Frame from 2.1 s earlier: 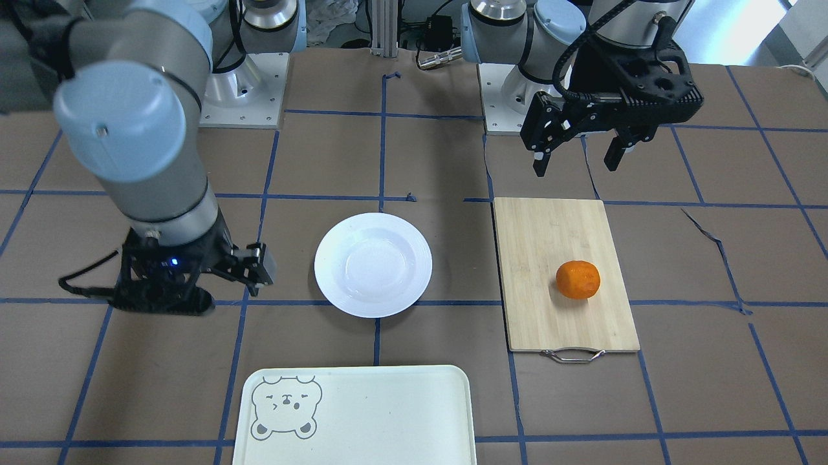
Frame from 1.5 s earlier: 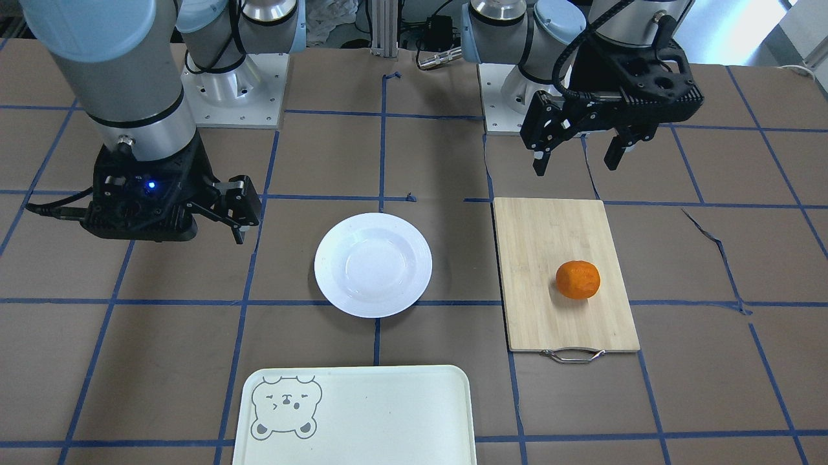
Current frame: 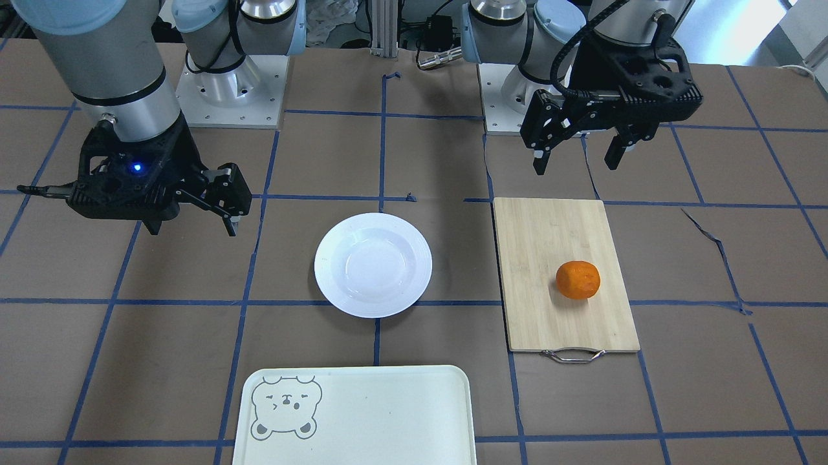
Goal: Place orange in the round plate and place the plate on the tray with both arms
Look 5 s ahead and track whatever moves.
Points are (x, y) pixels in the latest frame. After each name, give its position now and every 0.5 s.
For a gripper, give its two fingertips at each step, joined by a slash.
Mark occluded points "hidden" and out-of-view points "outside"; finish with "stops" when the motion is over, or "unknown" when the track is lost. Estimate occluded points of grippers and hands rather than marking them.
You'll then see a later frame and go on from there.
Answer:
orange: (577, 279) (577, 279) (577, 279) (577, 279) (577, 279) (576, 279) (510, 269) (444, 258) (395, 251) stops
robot's left gripper: (607, 164)/(542, 170) (606, 165)/(541, 171) (600, 188)/(540, 195) (607, 234)/(557, 242) (605, 260)/(559, 265) (598, 275)/(560, 280) (563, 273)/(530, 279) (456, 248)/(424, 262) (403, 236)/(373, 252) (422, 244)/(380, 266) (537, 232)/(486, 250)
robot's right gripper: (234, 233)/(164, 232) (234, 233)/(164, 233) (231, 236)/(161, 234) (229, 238)/(159, 233) (231, 237)/(162, 233) (231, 237)/(162, 232) (230, 234)/(160, 229) (227, 230)/(156, 225) (232, 229)/(163, 225) (234, 232)/(166, 228) (268, 249)/(211, 248)

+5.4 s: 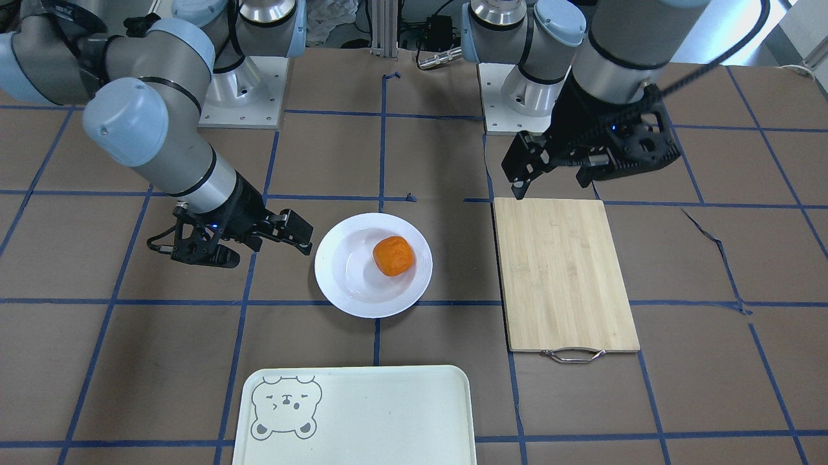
orange: (393, 256) (393, 256) (393, 256) (396, 256) (399, 257) (394, 255) (389, 279) (387, 350) (381, 431) (375, 457) (374, 453)
white round plate: (373, 265) (373, 265) (373, 265) (376, 266) (379, 268) (380, 273) (376, 303) (367, 370) (358, 438) (350, 448) (349, 450)
robot's left gripper: (577, 181)/(518, 194) (586, 171)/(522, 178) (585, 168)/(522, 175) stops
robot's right gripper: (310, 251)/(265, 248) (340, 245)/(301, 246) (355, 245)/(320, 246) (361, 247)/(329, 246) (367, 249)/(337, 249) (357, 258)/(349, 258) (348, 282)/(345, 282) (341, 354)/(338, 353) (324, 432)/(321, 430) (319, 442)/(297, 426) (261, 431)/(211, 418)

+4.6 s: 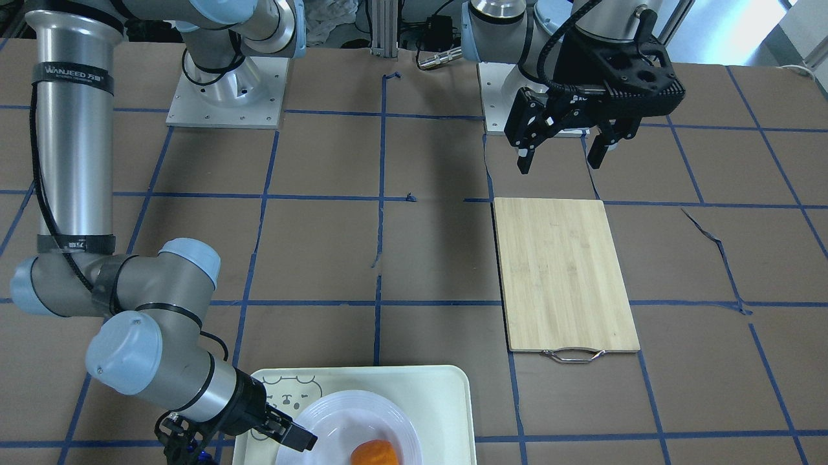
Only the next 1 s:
robot's right gripper: (315, 444)/(289, 426) (252, 422)/(199, 410) (212, 278)/(144, 272)

